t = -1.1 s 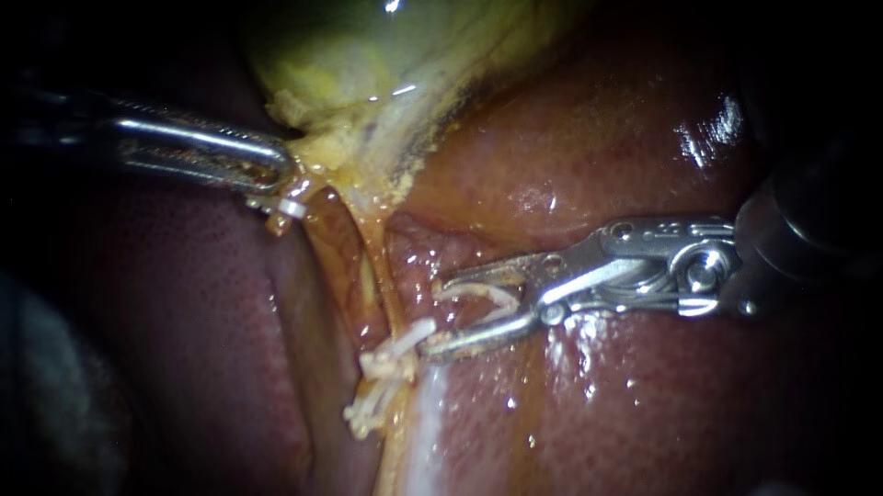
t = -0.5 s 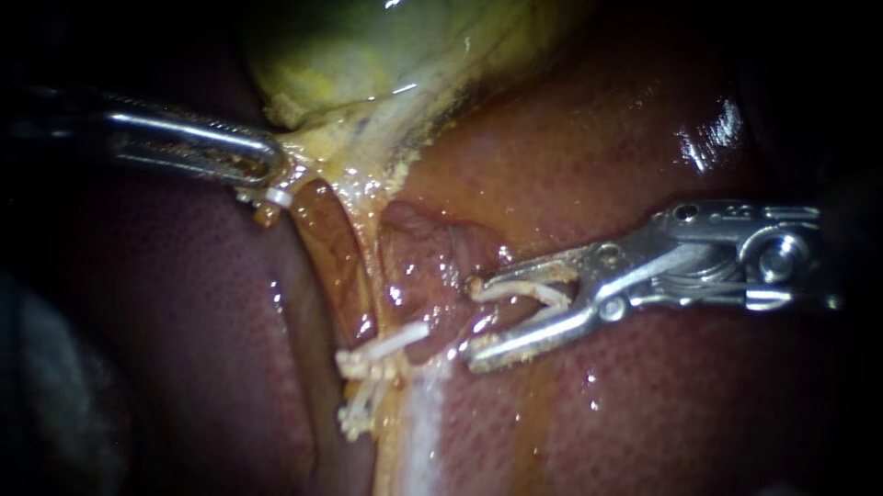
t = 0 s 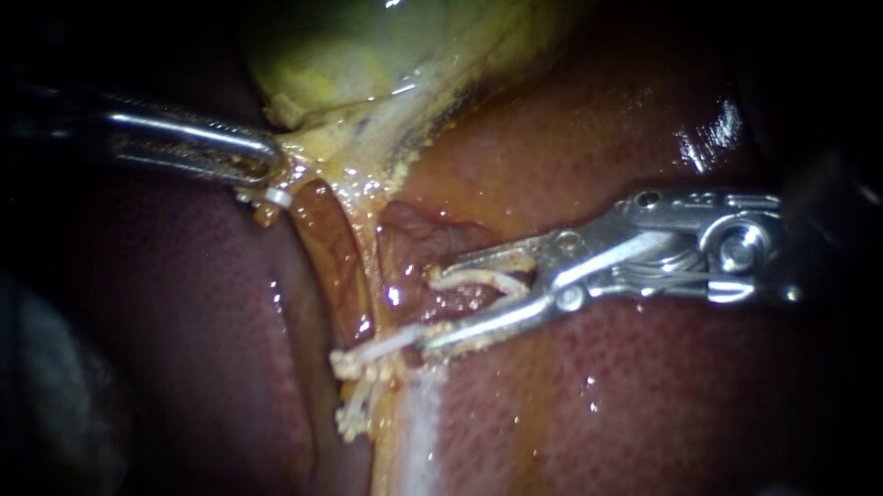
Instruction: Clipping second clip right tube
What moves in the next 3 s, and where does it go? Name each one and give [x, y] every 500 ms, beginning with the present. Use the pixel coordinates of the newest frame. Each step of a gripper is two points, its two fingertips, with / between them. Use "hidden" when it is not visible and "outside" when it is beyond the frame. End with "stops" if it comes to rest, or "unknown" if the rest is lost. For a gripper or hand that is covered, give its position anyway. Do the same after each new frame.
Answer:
white surgical clip: [480, 300] [430, 299] [389, 307] [374, 328] [355, 366] [343, 365] [336, 360]
thin orange tissue tube: [374, 287] [373, 287] [373, 287] [366, 289] [352, 298] [344, 299] [343, 298]
right gripper: [428, 277]/[411, 354] [381, 279]/[363, 346] [339, 291]/[323, 350] [322, 307]/[308, 371] [295, 343]/[286, 415] [281, 348]/[270, 408] [269, 357]/[264, 386]

